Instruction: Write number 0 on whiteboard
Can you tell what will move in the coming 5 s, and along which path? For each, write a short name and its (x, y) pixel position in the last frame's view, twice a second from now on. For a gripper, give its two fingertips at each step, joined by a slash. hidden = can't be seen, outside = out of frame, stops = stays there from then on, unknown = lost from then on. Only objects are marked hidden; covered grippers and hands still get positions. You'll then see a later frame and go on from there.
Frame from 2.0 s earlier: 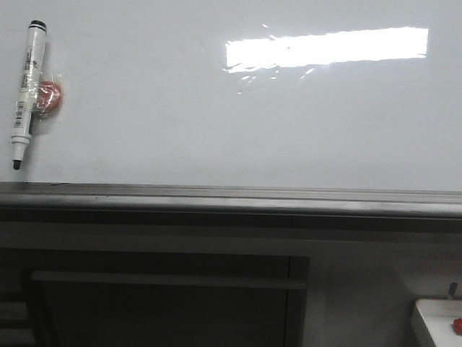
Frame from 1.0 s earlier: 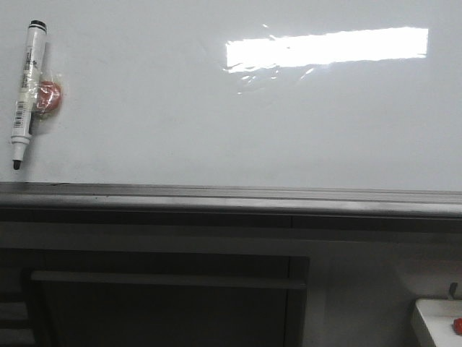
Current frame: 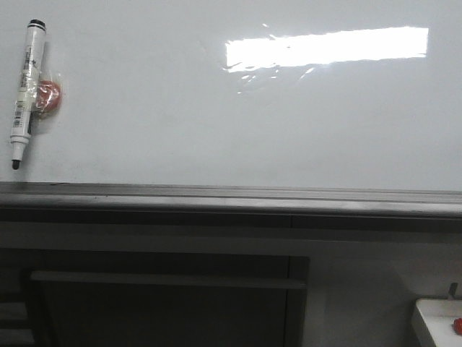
white marker with taped red magnet: (30, 95) (30, 95) (30, 95) (30, 95) (30, 95) (30, 95) (45, 88) (82, 70) (119, 53) (127, 55) (126, 56)
left gripper: outside outside outside outside outside (58, 112)/(21, 101) (69, 121)/(39, 96) (87, 120)/(61, 86) (105, 118)/(84, 76) (111, 123)/(90, 77) (112, 125)/(91, 78)
right gripper: outside outside outside outside outside outside outside outside (220, 14)/(280, 10) (160, 22)/(210, 15) (148, 13)/(187, 9)

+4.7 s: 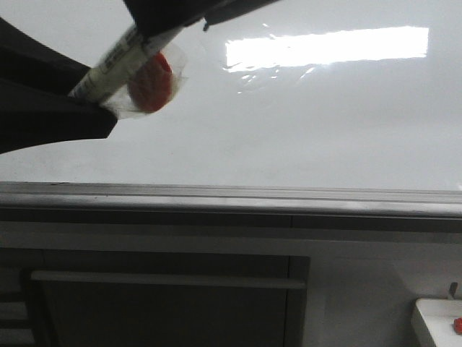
white marker with taped red magnet: (126, 59) (126, 54) (136, 63) (149, 77) (163, 84) (164, 80) (154, 50) (174, 14) (190, 34) (163, 67) (170, 82)
right gripper: (138, 24)/(184, 17) (154, 5)/(189, 4) (165, 13)/(199, 15) (175, 29)/(208, 32) (184, 38)/(216, 43) (180, 37)/(208, 41) (165, 35)/(193, 38) outside outside (176, 21)/(203, 25) (183, 25)/(212, 30)

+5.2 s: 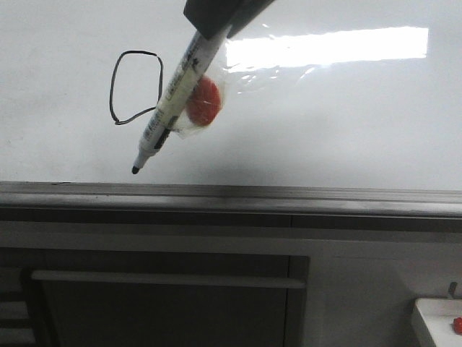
white marker with taped red magnet: (184, 89) (123, 83) (112, 92) (105, 94) (63, 87) (21, 80) (13, 77) stops
left gripper: outside (102, 194)/(85, 134) (121, 172)/(89, 125) (112, 156)/(88, 122) (75, 135)/(56, 99) (38, 115)/(24, 75) (37, 104)/(22, 60) (43, 87)/(19, 40) outside outside outside
right gripper: (197, 26)/(227, 32) (139, 17)/(172, 21) (125, 20)/(161, 25) (124, 21)/(160, 26) outside outside outside outside outside outside outside

